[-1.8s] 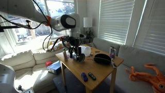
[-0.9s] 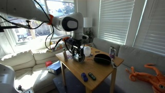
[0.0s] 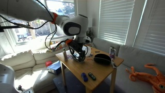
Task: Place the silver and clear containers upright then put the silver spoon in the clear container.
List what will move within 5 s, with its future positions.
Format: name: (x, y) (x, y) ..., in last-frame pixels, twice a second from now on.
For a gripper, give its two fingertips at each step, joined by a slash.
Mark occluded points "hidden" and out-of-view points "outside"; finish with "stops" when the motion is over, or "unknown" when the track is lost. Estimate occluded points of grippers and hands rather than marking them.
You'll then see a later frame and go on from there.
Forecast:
silver container: (79, 57) (79, 57) (79, 57) (79, 57) (79, 56) (78, 57) (78, 58) (77, 60) stops
gripper: (80, 60)/(74, 55) (82, 59)/(75, 54) (81, 59)/(75, 54) (81, 58)/(76, 54) (79, 55)/(77, 54) (75, 55)/(75, 55) (75, 58)/(75, 58) (75, 60)/(72, 59) (80, 55)/(73, 53) (81, 52)/(73, 50) (86, 49)/(79, 46)

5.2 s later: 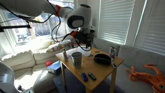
clear plastic container: (84, 51) (84, 51) (84, 50) (84, 50) (85, 49) (84, 48) (82, 49) (81, 48) (78, 48) stops
gripper: (87, 48)/(80, 44) (87, 50)/(82, 44) (88, 50)/(83, 45) (86, 49)/(85, 47) (84, 46)/(84, 45) (82, 45)/(82, 45) (80, 45)/(79, 45) (79, 46)/(76, 45) (84, 40)/(77, 39) (85, 39)/(78, 38) (85, 39)/(78, 38)

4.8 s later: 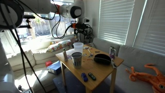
gripper: (85, 39)/(78, 38) (87, 41)/(80, 40) (95, 43)/(88, 42) (96, 47)/(89, 46) (95, 50)/(88, 49) (94, 51)/(87, 51) (93, 51)/(88, 51) (93, 52)/(87, 52) (92, 53)/(89, 53) (91, 53)/(91, 53) (93, 52)/(92, 52)

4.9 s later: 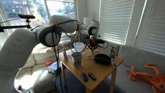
silver spoon: (93, 52) (94, 46) (89, 44) (83, 41) (80, 40) (80, 40) (79, 40) (78, 41) (78, 44) (78, 46) (77, 47)
gripper: (93, 52)/(92, 52) (94, 47)/(94, 47) (90, 40)/(89, 40) (82, 39)/(81, 39) (80, 40)/(79, 40) (80, 40)/(79, 40) (79, 39)/(79, 39) (78, 40)/(77, 40) (77, 42)/(77, 42) (77, 43)/(76, 43) (76, 44)/(76, 44)

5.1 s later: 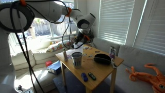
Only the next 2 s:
gripper: (76, 44)/(75, 45) (78, 44)/(74, 45) (79, 42)/(74, 44) (81, 39)/(75, 40) (83, 38)/(76, 39)

